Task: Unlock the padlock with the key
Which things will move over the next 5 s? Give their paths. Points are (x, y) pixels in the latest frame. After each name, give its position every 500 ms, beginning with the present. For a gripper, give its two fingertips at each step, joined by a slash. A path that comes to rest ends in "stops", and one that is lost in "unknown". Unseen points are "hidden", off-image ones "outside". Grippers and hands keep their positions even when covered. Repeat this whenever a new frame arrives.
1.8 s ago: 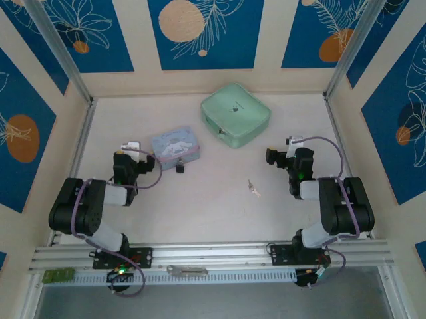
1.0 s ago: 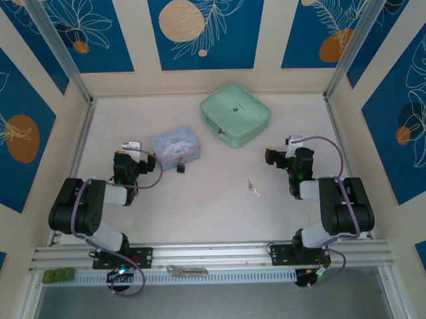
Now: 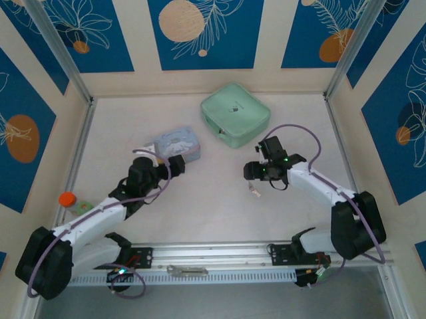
silver keys on a ring: (254, 189) (254, 189) (253, 189) (245, 184) (232, 180) (226, 179) (225, 178) (226, 178) (227, 177) stops
robot's left gripper: (161, 160)/(180, 156) (182, 164)/(200, 160) (182, 160)/(200, 156) (183, 160)/(201, 156) (200, 170)/(213, 162) (213, 180)/(220, 165) (225, 175)/(228, 159) (224, 173)/(228, 158) (224, 175)/(230, 163) (225, 174)/(229, 166) (226, 172)/(228, 168)
robot's right gripper: (249, 173)/(264, 173) (250, 189)/(260, 188) (251, 189)/(254, 189) (247, 184)/(247, 183) (231, 178)/(232, 178) (227, 175)/(227, 175) (226, 175)/(226, 175) (228, 175)/(228, 175) (230, 177)/(230, 177) (230, 175)/(230, 175) (230, 174)/(230, 174)

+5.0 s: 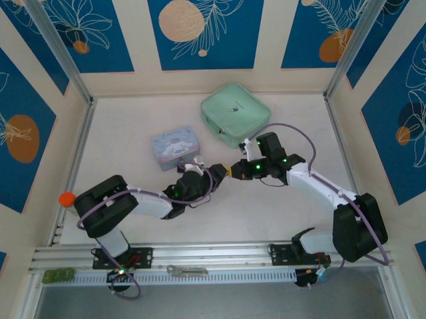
robot's left gripper: (226, 172)/(228, 168) (225, 170)/(226, 170) (231, 162)/(231, 162) (239, 166)/(239, 166) (236, 165)/(240, 166) (208, 150)/(217, 150) (225, 159)/(229, 159) (229, 160)/(229, 160) (232, 159)/(232, 159) stops
robot's right gripper: (230, 174)/(230, 174) (232, 175)/(232, 175) (239, 167)/(245, 166) (237, 173)/(239, 172) (236, 172)/(237, 172) (237, 171)/(237, 171) (234, 167)/(234, 167) (233, 165)/(233, 165) (236, 165)/(237, 164) (235, 166)/(236, 166) (235, 166)/(235, 166)

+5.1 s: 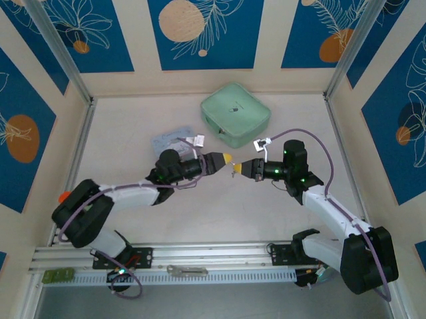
blue cartoon tin box: (176, 148) (176, 148) (176, 148) (176, 145) (176, 142) (182, 141) (189, 141) (194, 141) (196, 142) (199, 144) (200, 146)
silver keys on a ring: (234, 169) (231, 171) (229, 173) (230, 173) (230, 173) (225, 172) (218, 173) (214, 172) stops
robot's left gripper: (224, 158)/(230, 156) (173, 163)/(188, 162) (172, 170)/(180, 169) (180, 164)/(188, 163) (183, 161)/(189, 159) (192, 161)/(193, 160) (200, 154)/(201, 153) (201, 156)/(201, 155) (206, 159)/(207, 158) stops
robot's right gripper: (235, 167)/(235, 167) (234, 172)/(234, 172) (231, 172)/(231, 172) (232, 173)/(232, 173) (232, 173)/(232, 173) (229, 171)/(229, 171) (219, 173)/(219, 173) (213, 170)/(213, 170) (211, 168)/(211, 168) (217, 168)/(218, 168) (217, 170)/(217, 170)

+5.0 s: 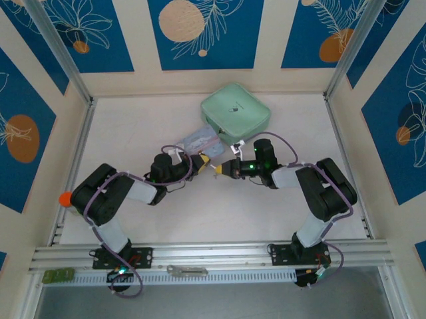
silver keys on a ring: (214, 169) (213, 169) (213, 168) (213, 166) (213, 164) (212, 163) (211, 162) (211, 162) (211, 161) (210, 161) (206, 159)
robot's right gripper: (217, 170)/(217, 170) (215, 170)/(215, 170) (216, 169)/(216, 169) (215, 169)/(215, 169) (213, 164)/(213, 164) (214, 163)/(214, 163) (213, 162)/(213, 162) (211, 160)/(211, 160) (211, 160)/(211, 160) (212, 160)/(212, 160) (207, 158)/(207, 158)

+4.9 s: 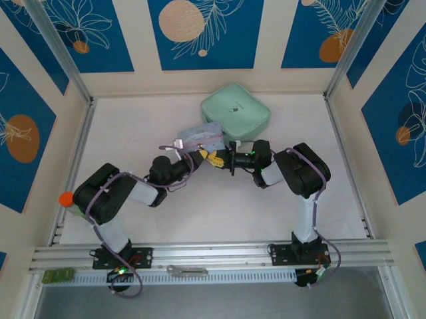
blue cartoon tin box: (202, 141) (194, 137) (192, 136) (194, 140) (200, 151) (204, 158) (205, 160) stops
black padlock: (203, 152) (197, 150) (196, 150) (197, 153) (202, 161) (204, 168) (204, 175) (204, 182) (206, 184) hidden hidden
silver keys on a ring: (208, 159) (202, 158) (201, 158) (202, 161) (207, 169) (211, 177) (210, 183) (210, 188) (212, 190) (212, 190) hidden
robot's left gripper: (207, 155)/(207, 154) (200, 152)/(201, 152) (197, 150)/(198, 150) (200, 153)/(200, 153) (204, 161)/(204, 161) (206, 171)/(207, 170) (205, 178)/(206, 178) (199, 183)/(205, 180) (189, 177)/(199, 173) (162, 171)/(173, 162) (160, 176)/(170, 166)
robot's right gripper: (209, 157)/(209, 157) (202, 154)/(202, 154) (200, 149)/(199, 152) (203, 152)/(202, 162) (210, 159)/(210, 171) (217, 161)/(221, 173) (223, 163)/(230, 172) (227, 163)/(237, 169) (221, 167)/(232, 170) (199, 188)/(211, 181) (204, 191)/(214, 183)

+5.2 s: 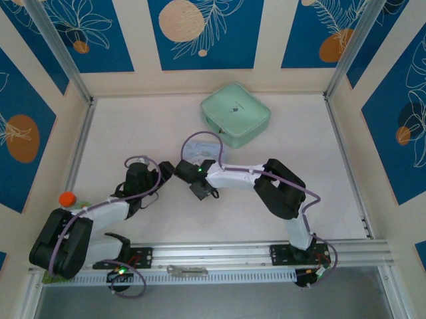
blue cartoon tin box: (204, 161) (203, 159) (204, 158) (204, 157) (204, 156) (203, 152) stops
robot's left gripper: (162, 177)/(171, 166) (165, 175)/(174, 165) (165, 174)/(174, 164) (171, 163)/(178, 156) (178, 164)/(182, 158) (180, 164)/(184, 159) (180, 167)/(184, 162) (170, 166)/(176, 158) (154, 170)/(166, 157) (163, 176)/(176, 164) (172, 172)/(186, 161)
robot's right gripper: (204, 190)/(214, 182) (205, 184)/(209, 181) (207, 182)/(209, 180) (203, 181)/(205, 179) (200, 177)/(202, 175) (198, 171)/(199, 169) (194, 169)/(195, 167) (190, 171)/(190, 169) (192, 169)/(193, 167) (239, 159)/(241, 159) (251, 174)/(253, 174)

